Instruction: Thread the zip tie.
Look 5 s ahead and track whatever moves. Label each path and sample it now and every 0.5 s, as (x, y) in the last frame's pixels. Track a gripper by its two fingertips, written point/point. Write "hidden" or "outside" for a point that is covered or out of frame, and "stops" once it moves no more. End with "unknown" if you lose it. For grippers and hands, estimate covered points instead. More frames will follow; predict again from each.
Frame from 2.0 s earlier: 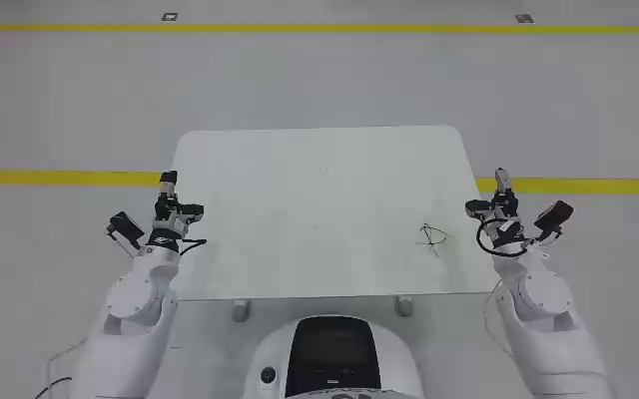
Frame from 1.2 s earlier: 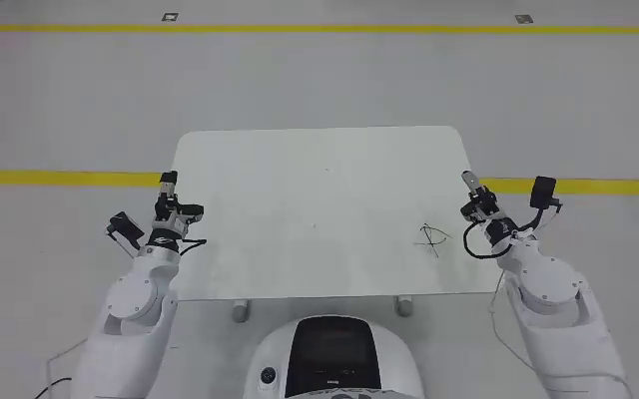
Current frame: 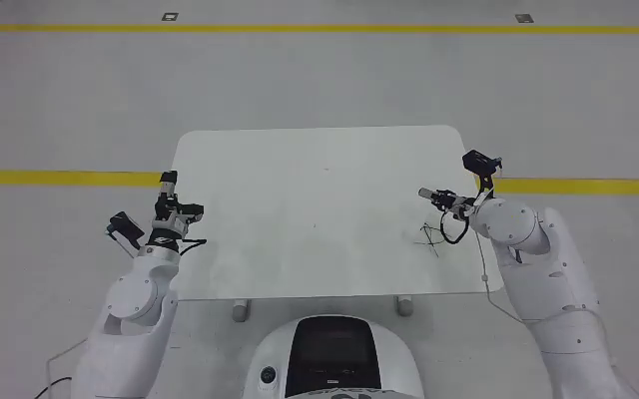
robot's right gripper: (417, 190)/(458, 208) (412, 200)/(461, 210) (407, 218)/(458, 222) (409, 223)/(461, 226) (413, 220)/(465, 224) (410, 216)/(461, 221) (408, 218)/(458, 221) (408, 220)/(459, 221) (417, 227)/(458, 229) (431, 227)/(441, 227) (427, 232)/(432, 232)

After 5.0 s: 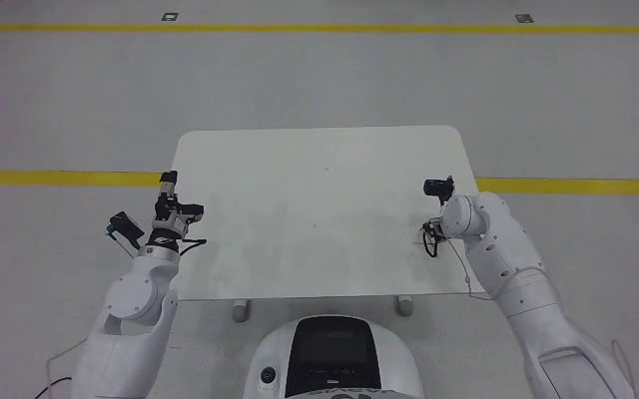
black zip tie: (429, 237) (429, 237) (429, 237) (429, 236) (430, 234) (431, 232) (437, 232) (442, 226) (437, 223) (428, 220) (420, 217)
robot's right gripper: (427, 232)/(432, 232) (428, 237)/(429, 238) (427, 237)/(433, 238) (425, 236)/(434, 237) (427, 236)/(431, 236) (432, 234)/(432, 234) (438, 232)/(439, 232) (438, 223)/(439, 223) (436, 221)/(436, 221) (421, 217)/(422, 217) (417, 216)/(417, 216)

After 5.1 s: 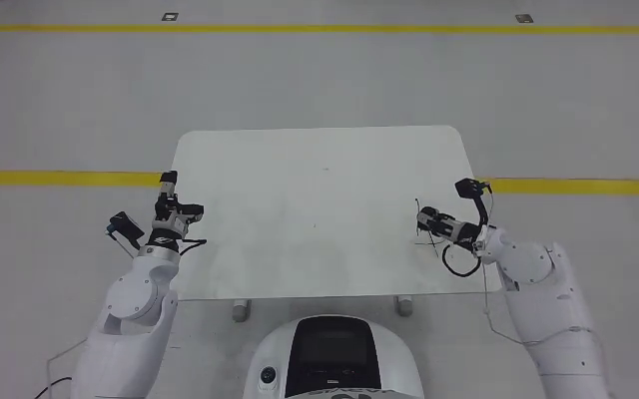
black zip tie: (418, 216) (414, 210) (413, 204) (411, 200) (410, 199) (407, 197) (406, 193) (403, 191) (398, 187) (395, 182) (387, 176)
robot's left gripper: (193, 207)/(170, 172) (193, 207)/(170, 172) (193, 207)/(170, 172) (193, 207)/(170, 172) (189, 195)/(174, 168) (190, 181)/(200, 171) (225, 182)/(274, 212) (233, 179)/(286, 217) (272, 184)/(319, 237) (281, 181)/(326, 236) (322, 189)/(355, 250)
robot's right gripper: (416, 214)/(416, 214) (411, 206)/(411, 206) (411, 201)/(411, 201) (410, 199)/(410, 199) (407, 196)/(407, 197) (404, 199)/(404, 199) (401, 191)/(401, 192) (400, 190)/(400, 191) (397, 185)/(397, 185) (396, 178)/(396, 179) (382, 172)/(382, 173)

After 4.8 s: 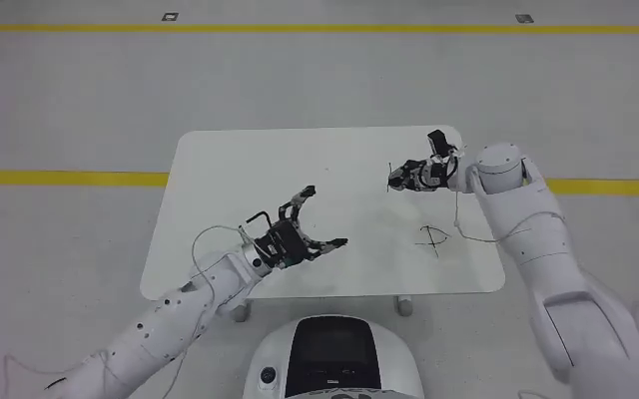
black zip tie: (389, 178) (383, 174) (367, 173) (354, 173) (350, 173) (346, 173) (345, 174) (345, 176) stops
robot's left gripper: (310, 183)/(346, 243) (322, 189)/(355, 250) (334, 180)/(353, 237) (332, 180)/(350, 234) (328, 163)/(345, 218) (326, 161)/(343, 215) (327, 153)/(341, 208) stops
robot's right gripper: (387, 176)/(387, 176) (382, 172)/(382, 173) (364, 175)/(364, 175) (353, 172)/(353, 173) (343, 171)/(343, 171) (342, 168)/(342, 168) (343, 173)/(343, 174) stops

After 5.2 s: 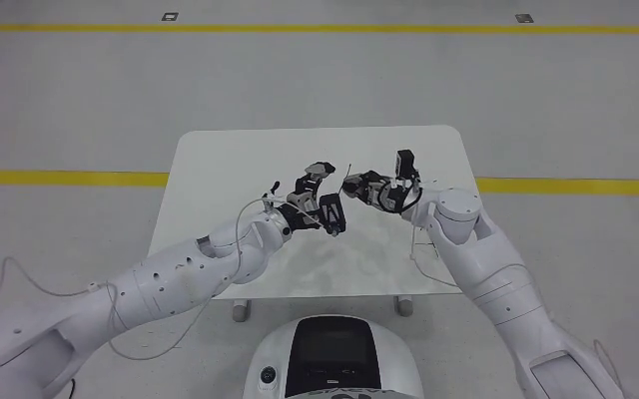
black zip tie: (344, 181) (343, 184) (344, 184) (344, 183) (343, 182) (342, 182) (341, 185) (338, 193) (328, 186) (322, 181) (318, 178)
robot's left gripper: (325, 159)/(340, 214) (333, 172)/(341, 205) (334, 170)/(341, 198) (336, 171)/(340, 191) (339, 178)/(341, 188) (340, 181)/(342, 189) (343, 186)/(343, 187) (342, 189)/(342, 189) (334, 185)/(334, 185) (316, 178)/(316, 179) (311, 175)/(312, 175)
robot's right gripper: (343, 178)/(343, 178) (342, 181)/(342, 182) (342, 181)/(343, 182) (342, 179)/(342, 180) (342, 179)/(342, 179) (340, 178)/(340, 179) (341, 179)/(341, 180) (346, 160)/(348, 198) (361, 154)/(362, 198) stops

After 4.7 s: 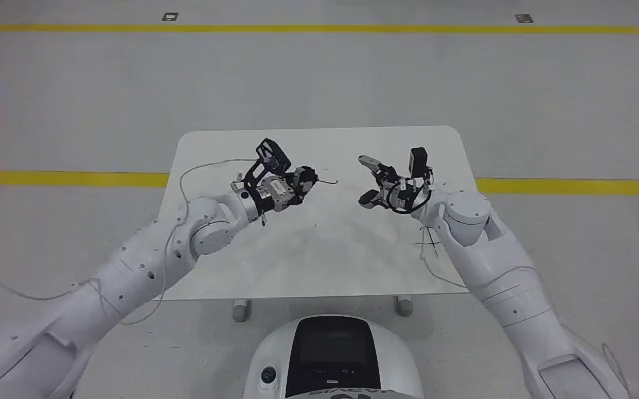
black zip tie: (319, 181) (318, 177) (323, 178) (328, 180) (332, 180) (335, 181) (336, 187) stops
robot's left gripper: (316, 176)/(316, 176) (311, 171)/(312, 172) (310, 171)/(310, 171) (312, 177)/(312, 177) (317, 177)/(317, 177) (321, 178)/(321, 178) (323, 184)/(323, 184) stops
robot's right gripper: (361, 154)/(362, 198) (368, 158)/(370, 197) (372, 172)/(375, 202) (372, 177)/(373, 196) (374, 172)/(361, 193) (375, 173)/(359, 195) (373, 174)/(356, 195) (373, 178)/(354, 198) (363, 182)/(354, 194) (361, 184)/(354, 193) (356, 188)/(353, 191)

